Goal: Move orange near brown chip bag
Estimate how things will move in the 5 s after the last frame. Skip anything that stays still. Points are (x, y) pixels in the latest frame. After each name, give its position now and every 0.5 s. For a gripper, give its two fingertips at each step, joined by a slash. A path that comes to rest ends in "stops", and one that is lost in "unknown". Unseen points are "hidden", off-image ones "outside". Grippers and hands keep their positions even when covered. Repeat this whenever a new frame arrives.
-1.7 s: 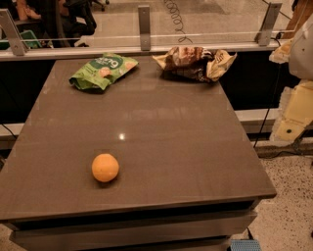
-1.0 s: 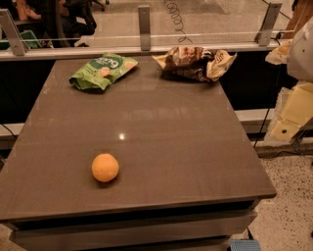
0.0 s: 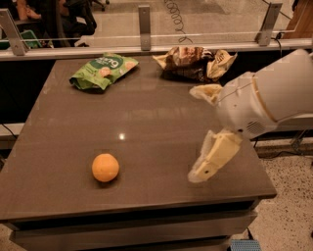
orange: (105, 168) (105, 168) (105, 168) (105, 168) (105, 168) (105, 168) (105, 168) (115, 169) (131, 157) (140, 132) (149, 121)
robot gripper: (191, 179)/(191, 92) (171, 193)/(172, 104) (161, 198)/(165, 109) (138, 198)/(150, 118) (115, 201)/(133, 126) (96, 197)/(115, 135) (82, 182)/(95, 149) (95, 178)/(104, 155) (111, 166)/(118, 144) (119, 142)/(127, 119) (129, 130)/(138, 108)

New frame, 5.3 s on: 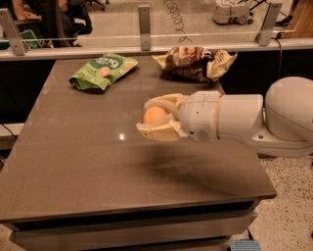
orange: (156, 118) (171, 97) (180, 87) (186, 82) (189, 80) (190, 81) (194, 83) (196, 85) (197, 85) stops
robot gripper: (137, 126)/(145, 106) (154, 102)/(162, 86) (164, 91)/(173, 77) (171, 86)/(179, 72) (174, 83)/(182, 71) (175, 83)/(186, 69) (177, 85)/(196, 64) (186, 82)/(196, 70) (191, 79)/(197, 72) (194, 78)/(198, 72) (197, 76)/(200, 72)

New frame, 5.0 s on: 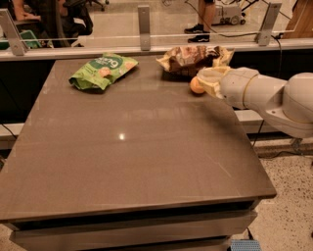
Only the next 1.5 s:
robot gripper: (197, 76)/(200, 72) (208, 92)/(231, 64) (219, 108)/(262, 56) (227, 118)/(283, 51)

